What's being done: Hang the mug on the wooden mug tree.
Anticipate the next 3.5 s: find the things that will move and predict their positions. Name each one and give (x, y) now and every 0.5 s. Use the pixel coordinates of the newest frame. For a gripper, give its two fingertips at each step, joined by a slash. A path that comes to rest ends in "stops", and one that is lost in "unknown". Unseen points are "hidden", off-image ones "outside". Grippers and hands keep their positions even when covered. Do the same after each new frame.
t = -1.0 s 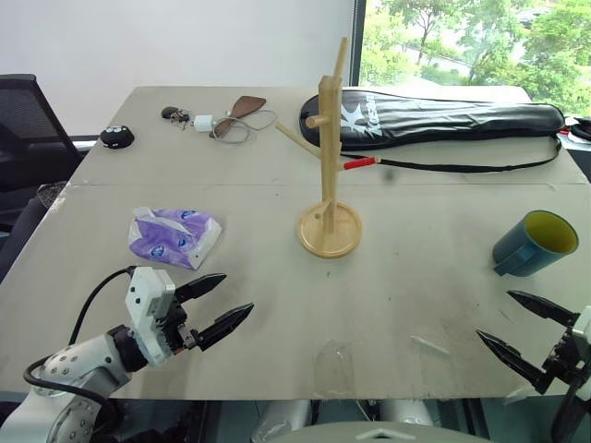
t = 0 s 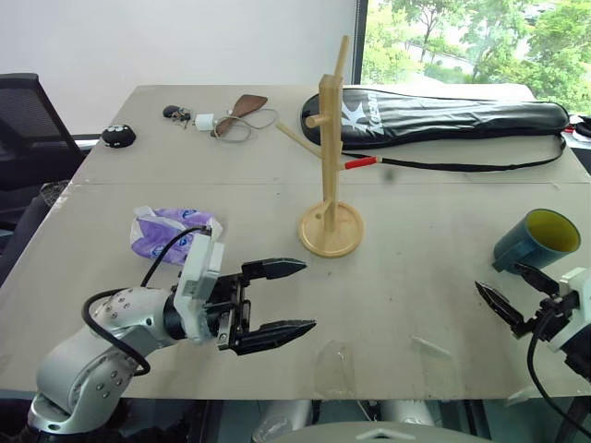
blue mug with yellow interior: (536, 243) (536, 243) (525, 241) (445, 163) (413, 150) (386, 138) (382, 172) (375, 187)
wooden mug tree: (330, 166) (330, 166) (330, 166) (330, 166) (330, 166) (330, 166) (341, 165) (342, 164)
left gripper: (307, 265)/(316, 322) (304, 269)/(313, 327) (293, 257)/(308, 312) (240, 242)/(260, 291) (237, 235)/(261, 283) (235, 233)/(264, 281) (239, 233)/(269, 276) (246, 243)/(277, 280)
right gripper: (513, 264)/(475, 281) (503, 263)/(473, 271) (483, 255)/(478, 259) (408, 206)/(404, 211) (380, 193)/(377, 198) (357, 183)/(355, 187) (391, 182)/(379, 207) (426, 203)/(410, 239)

